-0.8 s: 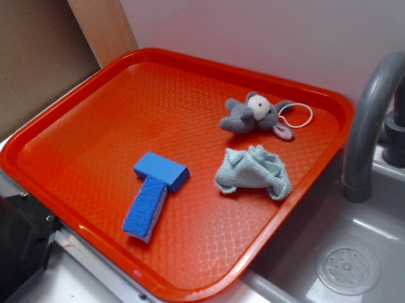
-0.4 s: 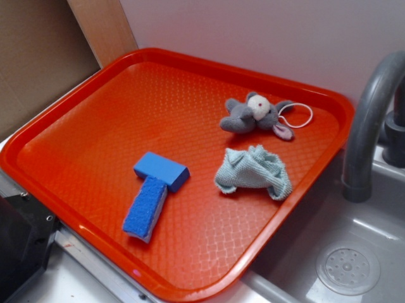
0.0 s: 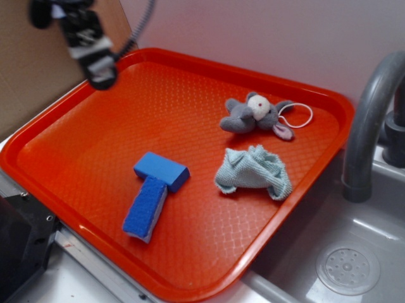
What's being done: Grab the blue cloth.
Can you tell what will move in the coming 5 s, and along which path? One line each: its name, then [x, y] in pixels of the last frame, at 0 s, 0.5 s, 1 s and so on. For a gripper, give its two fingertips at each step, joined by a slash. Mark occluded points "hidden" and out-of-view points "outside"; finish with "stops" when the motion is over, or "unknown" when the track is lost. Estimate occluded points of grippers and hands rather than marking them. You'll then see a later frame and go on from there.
light blue cloth: [253, 172] [253, 172] [253, 172] [253, 172] [253, 172] [255, 172] [237, 166] [184, 135] [120, 86] [83, 42] [85, 45]
black robot gripper: [105, 85]/[108, 54] [150, 141]/[174, 94] [169, 176]/[218, 124] [171, 177]/[223, 129] [205, 190]/[250, 142] [252, 202]/[289, 157] [235, 184]/[259, 156] [178, 144]/[193, 123] [122, 86]/[132, 68] [98, 33]/[102, 19] [100, 37]/[104, 22]

